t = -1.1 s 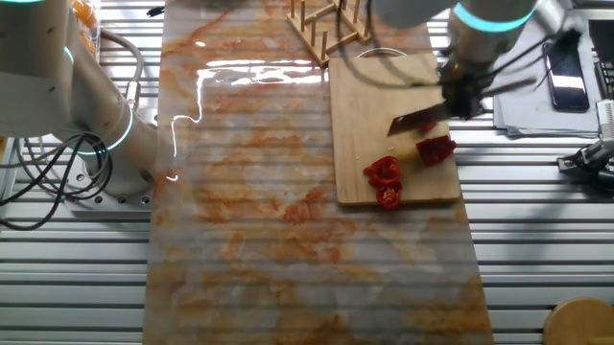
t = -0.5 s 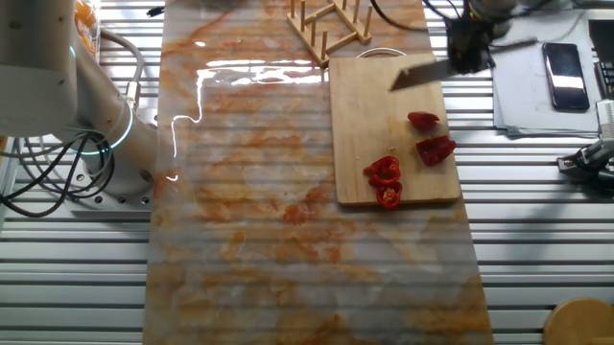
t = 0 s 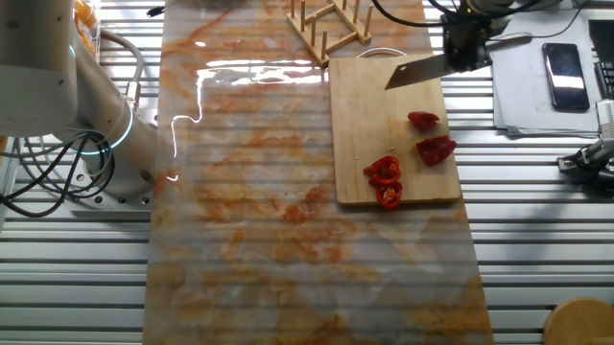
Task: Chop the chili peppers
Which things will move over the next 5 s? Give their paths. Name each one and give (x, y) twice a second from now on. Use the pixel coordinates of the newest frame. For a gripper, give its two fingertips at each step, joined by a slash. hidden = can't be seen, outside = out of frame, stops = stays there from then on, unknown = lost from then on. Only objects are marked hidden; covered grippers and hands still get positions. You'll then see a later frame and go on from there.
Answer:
serrated kitchen knife: (448, 63) (444, 63) (420, 40) (395, 16) (376, 5) (361, 3) (345, 1) (342, 1) (343, 3) (345, 7) (345, 9)
gripper: (449, 72)/(449, 72) (447, 73)/(447, 73) (426, 44)/(426, 44) (396, 9)/(397, 10) (400, 13)/(400, 13) (394, 3)/(394, 3) outside outside (358, 4)/(359, 4) (355, 7)/(355, 7) (357, 15)/(357, 15)

